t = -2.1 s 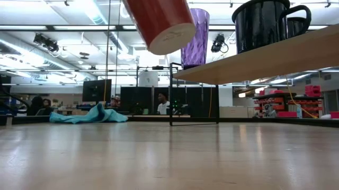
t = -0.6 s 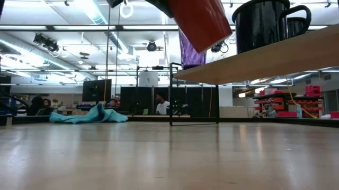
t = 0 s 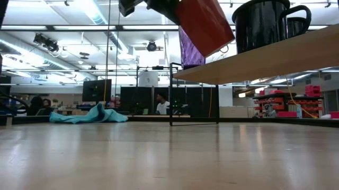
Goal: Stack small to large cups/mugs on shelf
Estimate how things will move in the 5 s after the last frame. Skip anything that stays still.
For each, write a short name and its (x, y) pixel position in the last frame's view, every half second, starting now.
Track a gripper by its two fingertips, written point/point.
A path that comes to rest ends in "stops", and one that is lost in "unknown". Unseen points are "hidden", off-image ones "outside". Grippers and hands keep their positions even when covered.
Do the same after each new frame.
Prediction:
red ceramic mug: (204, 23) (204, 27) (209, 26) (212, 29) (210, 30) (207, 31) (210, 29) stops
left gripper: (183, 27)/(188, 19) (183, 31)/(189, 24) (188, 30)/(193, 22) (190, 34)/(196, 27) (188, 35)/(193, 27) (184, 34)/(190, 26) (188, 33)/(193, 25) stops
right gripper: outside outside outside outside outside outside outside (235, 7)/(249, 8) (230, 13)/(244, 16) (227, 22)/(241, 23) (226, 24)/(238, 23)

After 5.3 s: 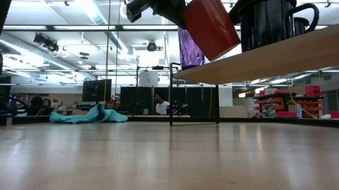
red ceramic mug: (210, 28) (213, 29) (216, 30) (217, 29) (217, 29) (218, 30) (218, 30) (219, 31) (218, 32) stops
large black enamel mug: (272, 24) (272, 24) (274, 24) (282, 22) stops
left gripper: (188, 31)/(193, 22) (189, 29)/(196, 20) (189, 27)/(199, 18) (188, 24)/(198, 15) (188, 19)/(196, 11) outside outside (189, 28)/(193, 23) (193, 26)/(197, 21) (198, 25)/(202, 19) (198, 29)/(202, 23)
right gripper: (225, 25)/(237, 24) (225, 24)/(236, 23) (226, 23)/(237, 23) (228, 23)/(239, 24) (229, 25)/(240, 26) (231, 28)/(242, 30) (231, 28)/(242, 30) (231, 29)/(242, 31) (231, 32)/(239, 35) (230, 34)/(237, 39) (230, 36)/(236, 42)

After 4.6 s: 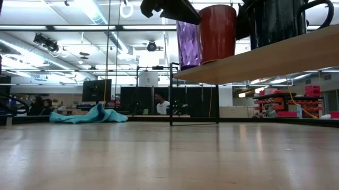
left gripper: (199, 25)/(202, 19) (198, 30)/(202, 24) (197, 32)/(201, 27) (196, 33)/(200, 28) (196, 34)/(199, 29) (197, 35)/(200, 30) (198, 35)/(202, 30) (199, 34)/(203, 29) (197, 35)/(200, 31) (179, 30)/(181, 26) (162, 23)/(166, 19)
right gripper: (230, 35)/(236, 40) (230, 35)/(236, 41) (234, 31)/(239, 35) (240, 26)/(245, 30) (237, 28)/(242, 32) (232, 35)/(241, 40) (233, 39)/(246, 45) (232, 37)/(242, 42) (235, 23)/(242, 26) (247, 9)/(256, 13) outside

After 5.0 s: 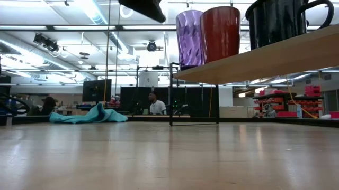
large black enamel mug: (282, 22) (282, 22) (282, 22) (282, 22) (280, 23) (271, 25) (270, 26) stops
small black mug: (292, 33) (292, 33) (292, 33) (292, 33) (291, 33) (283, 35) (281, 36) (278, 37) stops
left gripper: (162, 23)/(166, 19) (143, 26)/(146, 22) (134, 22)/(137, 17) (127, 18)/(130, 14) (128, 18)/(131, 14) (128, 17)/(131, 13) (128, 17)/(131, 13) (128, 17)/(131, 13) (132, 12)/(135, 7) (134, 9)/(136, 4) (136, 4)/(138, 1)
right gripper: outside outside outside outside (275, 22)/(285, 21) (270, 25)/(280, 24) (268, 26)/(277, 25) (266, 26)/(276, 25) (266, 15)/(281, 14) outside outside

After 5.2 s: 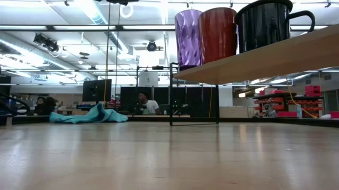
right gripper: outside outside (281, 14)/(306, 17) (283, 16)/(308, 20) (287, 6)/(313, 9) (278, 7)/(299, 8) (264, 17)/(280, 15) (260, 24)/(274, 23) (261, 27)/(274, 25) (264, 25)/(278, 23) (266, 23)/(282, 21)

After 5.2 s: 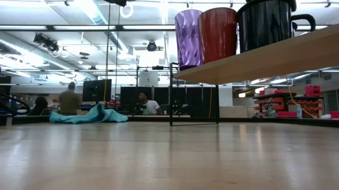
left gripper: (131, 1)/(134, 0) (101, 7)/(106, 1) (65, 9)/(72, 2) (0, 30)/(0, 22) (0, 55)/(0, 47) (0, 74)/(0, 68) (11, 89)/(0, 85) (24, 89)/(0, 87) (29, 83)/(14, 81) (55, 77)/(51, 74) (86, 69)/(91, 66)

